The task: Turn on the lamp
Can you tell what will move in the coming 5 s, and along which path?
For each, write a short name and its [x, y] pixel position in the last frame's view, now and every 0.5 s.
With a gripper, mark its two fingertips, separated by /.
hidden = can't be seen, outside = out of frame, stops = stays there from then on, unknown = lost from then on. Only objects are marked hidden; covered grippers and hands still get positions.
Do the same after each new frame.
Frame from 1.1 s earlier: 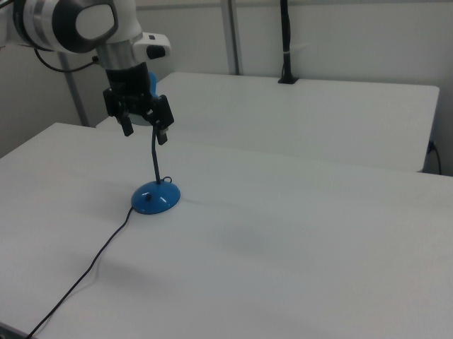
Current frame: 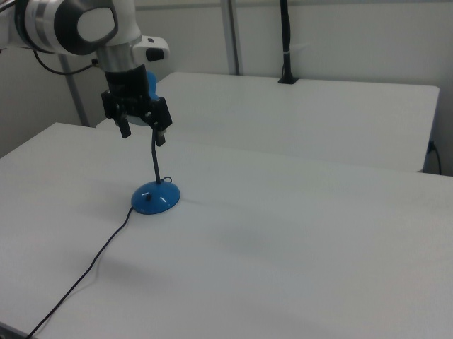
gripper: [161, 144]/[129, 137] [157, 153]/[116, 154] [148, 173]/[132, 173] [143, 187]/[143, 187] [143, 191]/[143, 191] [145, 193]/[145, 193] [147, 191]/[146, 191] [151, 192]/[151, 192] stops

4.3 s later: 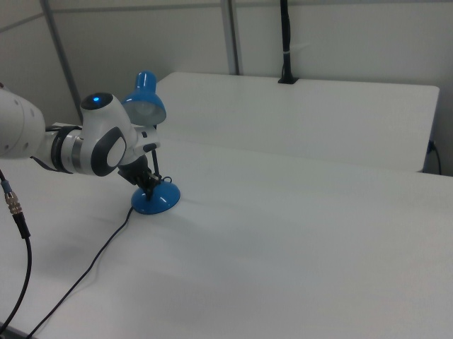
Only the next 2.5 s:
gripper: [151, 193]/[151, 193] [151, 193]/[151, 193] [152, 194]/[152, 194] [150, 206]/[149, 206] [136, 203]/[120, 202] [144, 169]/[111, 166]

